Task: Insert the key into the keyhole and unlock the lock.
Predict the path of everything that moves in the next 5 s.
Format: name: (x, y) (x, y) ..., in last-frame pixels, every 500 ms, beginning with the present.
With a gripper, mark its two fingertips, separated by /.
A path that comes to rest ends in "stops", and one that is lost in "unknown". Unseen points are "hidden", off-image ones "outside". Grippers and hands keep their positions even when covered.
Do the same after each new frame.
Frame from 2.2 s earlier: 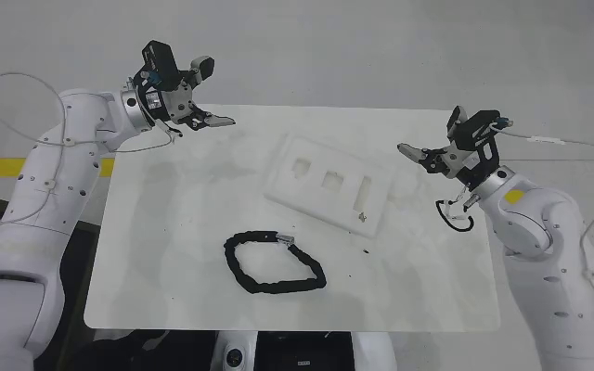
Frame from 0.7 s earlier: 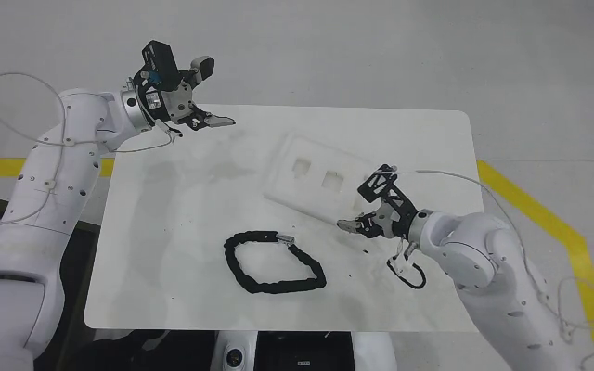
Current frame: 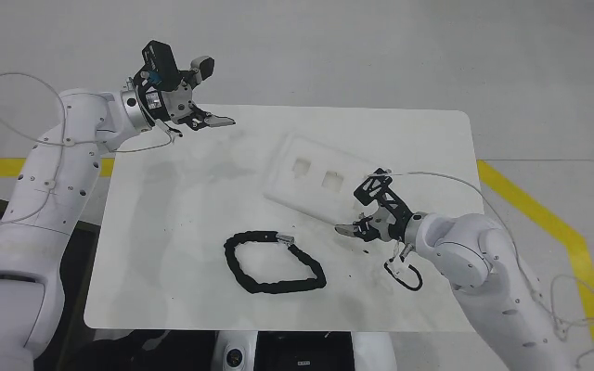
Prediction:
small metal key: (362, 219) (362, 219) (362, 219) (362, 219) (364, 217) (375, 206) (381, 197) (385, 188) (390, 182) stops
robot's left gripper: (212, 59)/(234, 123) (212, 59)/(234, 124) (212, 59)/(234, 123) (212, 59)/(234, 123) (212, 59)/(234, 124) (212, 59)/(234, 124) (212, 59)/(234, 124) (212, 59)/(234, 124) (212, 59)/(234, 123) (225, 71)/(243, 136) (287, 157)/(280, 221)
robot's right gripper: (334, 231)/(371, 193) (331, 240)/(373, 206) (335, 230)/(371, 205) (350, 222)/(368, 211) (361, 213)/(362, 213) (372, 200)/(373, 200) (364, 200)/(364, 200) (381, 188)/(381, 188) (397, 180)/(397, 180) stops

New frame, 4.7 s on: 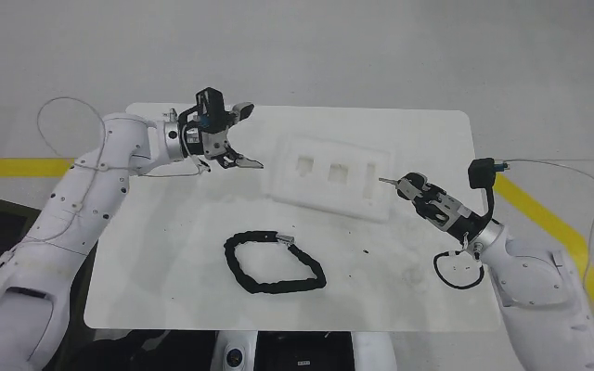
small metal key: (390, 182) (390, 182) (390, 182) (390, 182) (390, 182) (390, 182) (390, 182) (390, 182) (363, 196) (348, 202) (337, 205)
black sleeved chain lock: (274, 262) (274, 262) (274, 262) (274, 262) (274, 262) (274, 262) (274, 263) (275, 262) (281, 253) (288, 247) (294, 241)
robot's left gripper: (252, 104)/(262, 168) (286, 177)/(272, 237) (285, 190)/(266, 248) (289, 206)/(268, 263) (291, 219)/(267, 272) (293, 220)/(272, 267) (292, 231)/(282, 254) (290, 238)/(289, 242) (300, 218)/(299, 222) (315, 200)/(314, 205) (316, 199)/(316, 203)
robot's right gripper: (397, 180)/(397, 180) (397, 180)/(397, 180) (397, 180)/(397, 180) (397, 180)/(397, 180) (397, 180)/(397, 180) (397, 180)/(397, 180) (397, 180)/(397, 180) (397, 180)/(397, 180) (371, 191)/(371, 190) (336, 213)/(336, 213) (335, 203)/(336, 203)

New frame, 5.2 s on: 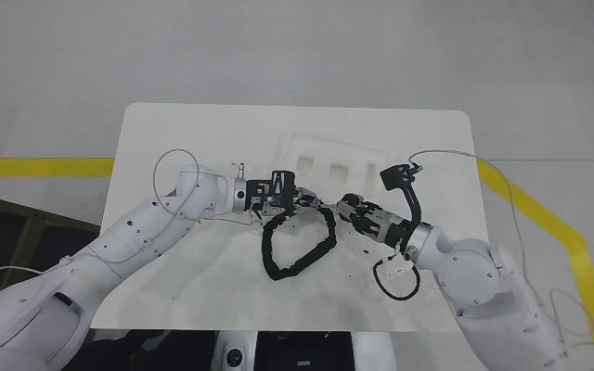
small metal key: (332, 207) (328, 207) (328, 202) (327, 201) (323, 201) (321, 201) (318, 201) (319, 202) (320, 207) (322, 214) (325, 213)
robot's right gripper: (335, 203)/(336, 203) (333, 202)/(334, 202) (330, 199)/(331, 199) (329, 199)/(330, 199) (324, 198)/(324, 198) (320, 198)/(320, 198) (310, 197)/(323, 197) (316, 199)/(335, 197) (327, 204)/(352, 195) (338, 245)/(363, 197) (331, 250)/(354, 191)

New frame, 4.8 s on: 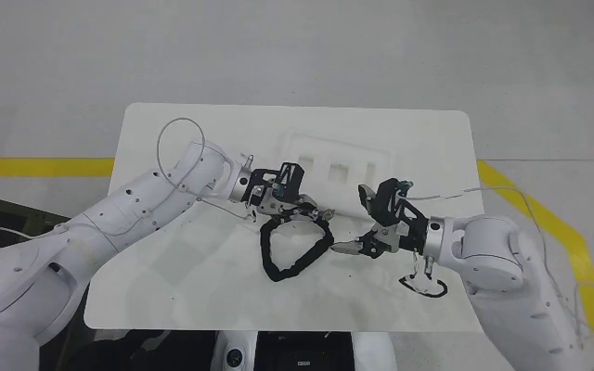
small metal key: (324, 214) (327, 211) (326, 213) (324, 215) (323, 215) (321, 216) (319, 216) (314, 212) (299, 191) (285, 183) (278, 178)
robot's left gripper: (315, 211)/(314, 216) (317, 209)/(316, 213) (315, 208)/(314, 213) (313, 214)/(312, 218) (313, 214)/(312, 219) (313, 214)/(312, 219) (312, 212)/(311, 217) (310, 212)/(309, 217) (294, 190)/(294, 194) (277, 182)/(277, 194) (278, 142)/(281, 201)
robot's right gripper: (332, 252)/(353, 193) (331, 250)/(354, 191) (339, 251)/(351, 184) (333, 245)/(343, 182) (323, 231)/(328, 197) (321, 215)/(321, 214) (310, 222)/(310, 221) (308, 223)/(312, 214) (316, 239)/(332, 199) (327, 245)/(353, 188) (335, 230)/(363, 172)

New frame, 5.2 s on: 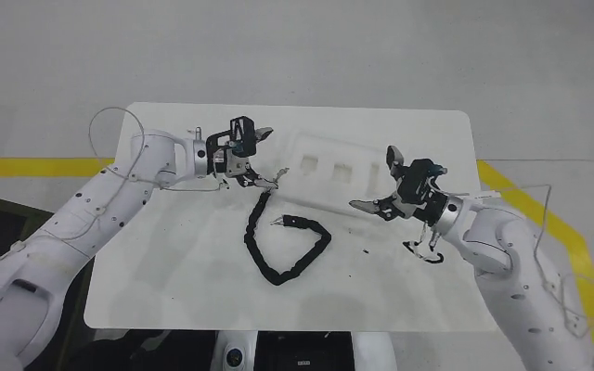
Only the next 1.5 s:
robot's left gripper: (271, 129)/(277, 188) (244, 93)/(258, 155) (226, 77)/(241, 143) (226, 77)/(241, 143)
robot's right gripper: (348, 207)/(380, 151) (376, 167)/(417, 116) (390, 150)/(436, 98) (390, 150)/(436, 98)

